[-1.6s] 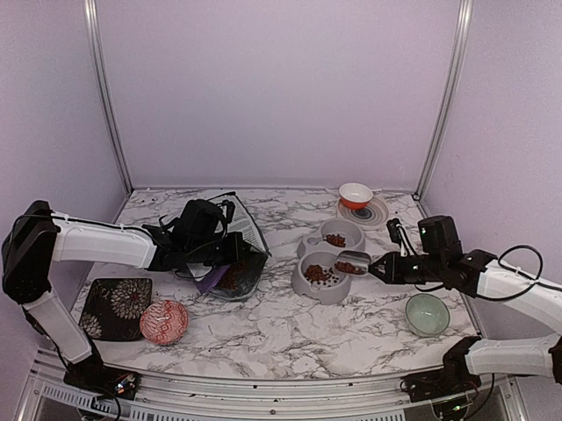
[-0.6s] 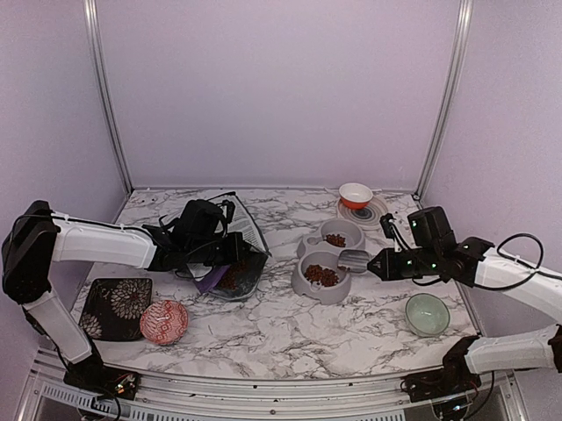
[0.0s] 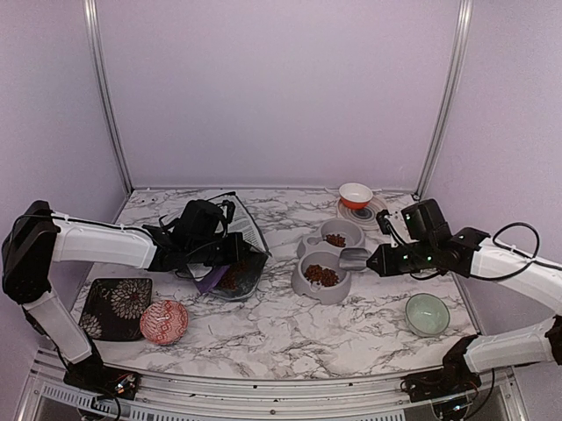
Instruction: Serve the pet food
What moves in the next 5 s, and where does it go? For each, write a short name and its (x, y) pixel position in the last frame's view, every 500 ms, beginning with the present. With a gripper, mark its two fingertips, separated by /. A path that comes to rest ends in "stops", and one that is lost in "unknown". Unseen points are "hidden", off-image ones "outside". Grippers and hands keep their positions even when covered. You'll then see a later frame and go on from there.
metal scoop: (357, 260) (334, 262) (311, 264) (288, 267) (280, 270) (271, 272) (264, 271) (261, 269) (258, 270) (254, 271) (252, 271)
robot's left gripper: (247, 249)/(247, 249) (249, 248)/(249, 247) (260, 238)/(260, 238) (265, 234)/(265, 234) (266, 235)/(266, 235) (266, 238)/(266, 238) stops
robot's right gripper: (367, 264)/(371, 263) (359, 256)/(362, 256) (332, 252)/(335, 251) (303, 272)/(306, 271) (284, 275)/(287, 274) (281, 277)/(284, 276) (273, 277)/(276, 276) (268, 275)/(271, 275) (265, 276)/(268, 276) (264, 277)/(267, 278) (261, 276)/(263, 276)

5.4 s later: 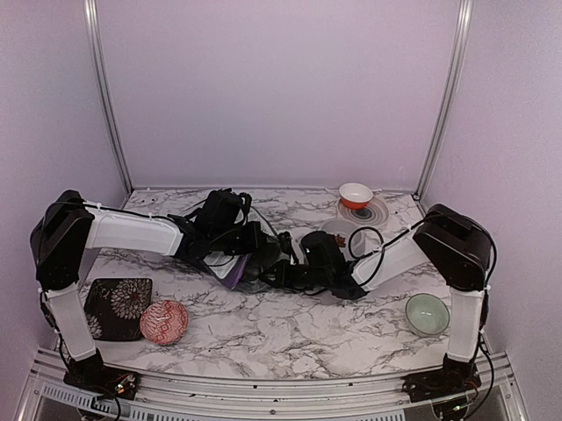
metal scoop: (251, 272) (250, 275) (256, 274) (263, 273) (268, 276) (274, 277) (282, 276) (289, 267) (307, 246) (318, 226) (328, 216)
robot's left gripper: (266, 241)/(266, 241) (262, 244)/(262, 244) (258, 248)/(258, 248) (258, 248)/(258, 248) (255, 248)/(255, 248) (255, 247)/(255, 247) (255, 247)/(255, 247) (255, 244)/(255, 244) (255, 237)/(255, 237) stops
robot's right gripper: (261, 277)/(264, 278) (262, 280)/(264, 281) (271, 277)/(273, 277) (280, 278)/(282, 279) (284, 279)/(286, 280) (291, 281)/(294, 282) (299, 281)/(302, 282) (307, 278)/(309, 279) (324, 257)/(325, 258) (337, 237)/(338, 238) (335, 227)/(336, 229)

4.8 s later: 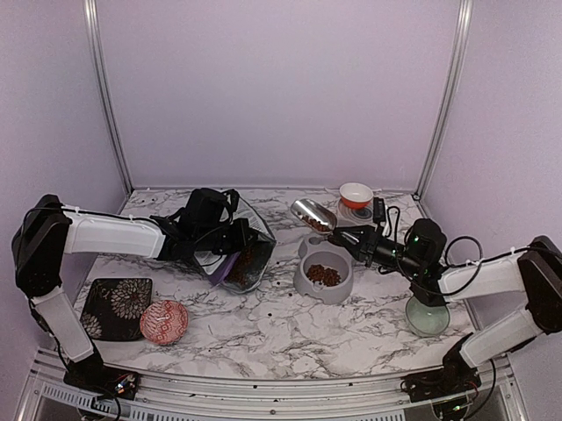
metal scoop: (317, 218) (344, 213) (369, 210) (380, 216) (378, 228) (371, 230) (363, 231) (362, 229) stops
robot's right gripper: (335, 230)/(335, 232) (354, 218)/(355, 220) (384, 221)/(386, 223) (393, 225)/(394, 227) (388, 235)/(390, 237) (376, 232)/(379, 234) (372, 234)/(375, 235) (373, 232)/(376, 233) (367, 228)/(370, 229) stops

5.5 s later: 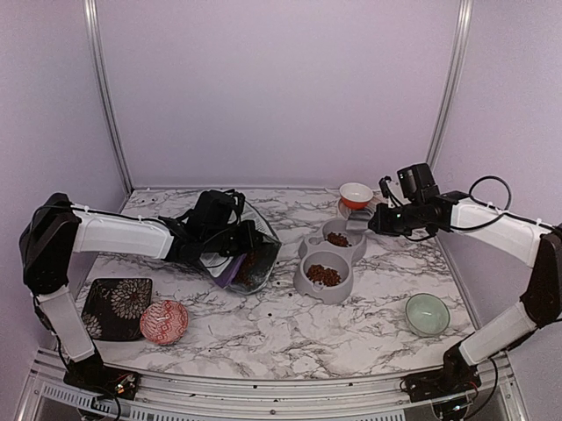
metal scoop: (360, 221) (341, 211) (303, 232) (284, 254) (276, 252) (274, 255) (271, 256) (268, 256) (265, 258) (263, 260) (262, 263)
robot's left gripper: (262, 240)/(262, 240) (271, 233)/(271, 233) (272, 227)/(272, 227) (271, 227)/(271, 227) (271, 229)/(271, 229) stops
robot's right gripper: (368, 225)/(372, 226) (352, 219)/(355, 219) (318, 240)/(320, 240) (301, 262)/(304, 261) (289, 256)/(292, 255) (286, 261)/(290, 261) (288, 261)/(292, 260) (283, 262)/(287, 261) (276, 264)/(279, 263) (270, 266)/(273, 265) (267, 270)/(270, 270)

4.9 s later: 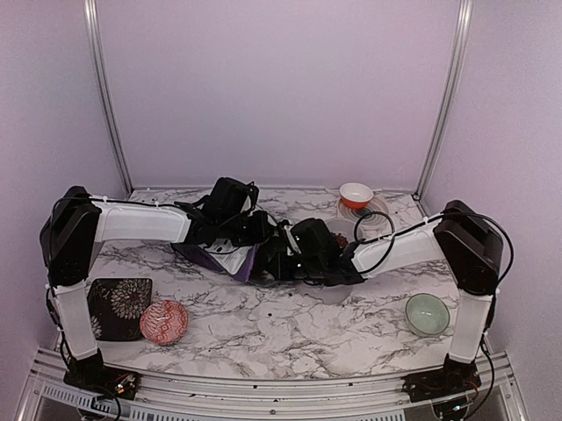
metal scoop: (262, 262) (262, 266) (263, 271) (268, 260) (271, 251) (269, 250) (274, 253) (283, 250) (295, 249) (317, 249) (341, 257)
purple and white pet food bag: (233, 246) (233, 246) (233, 246) (230, 244) (228, 241) stops
robot's left gripper: (272, 232)/(272, 232) (272, 233)/(272, 233) (272, 232)/(272, 232) (268, 230)/(268, 230) (265, 226)/(265, 226) (261, 223)/(261, 223) stops
robot's right gripper: (267, 269)/(270, 269) (272, 273)/(275, 273) (276, 278)/(278, 278) (282, 265)/(284, 266) (287, 258)/(288, 260) (285, 259)/(286, 260) (292, 264)/(293, 265) (303, 257)/(304, 258) (314, 259)/(315, 260) (336, 260)/(337, 261) (356, 268)/(358, 269)

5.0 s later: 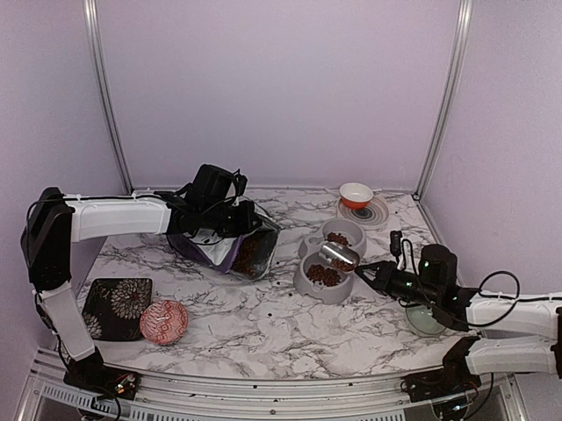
metal scoop: (342, 258) (345, 258) (348, 262) (349, 261) (350, 260) (348, 258) (347, 259) (339, 254) (308, 271) (268, 308) (256, 312)
robot's right gripper: (357, 269)/(358, 270) (358, 269)/(360, 270) (360, 269)/(363, 270) (361, 267)/(364, 267) (362, 266)/(365, 266) (358, 265)/(361, 265) (357, 263)/(361, 263) (354, 262)/(357, 261) (324, 272)/(326, 271) (287, 312)/(288, 311) (274, 314)/(275, 313)

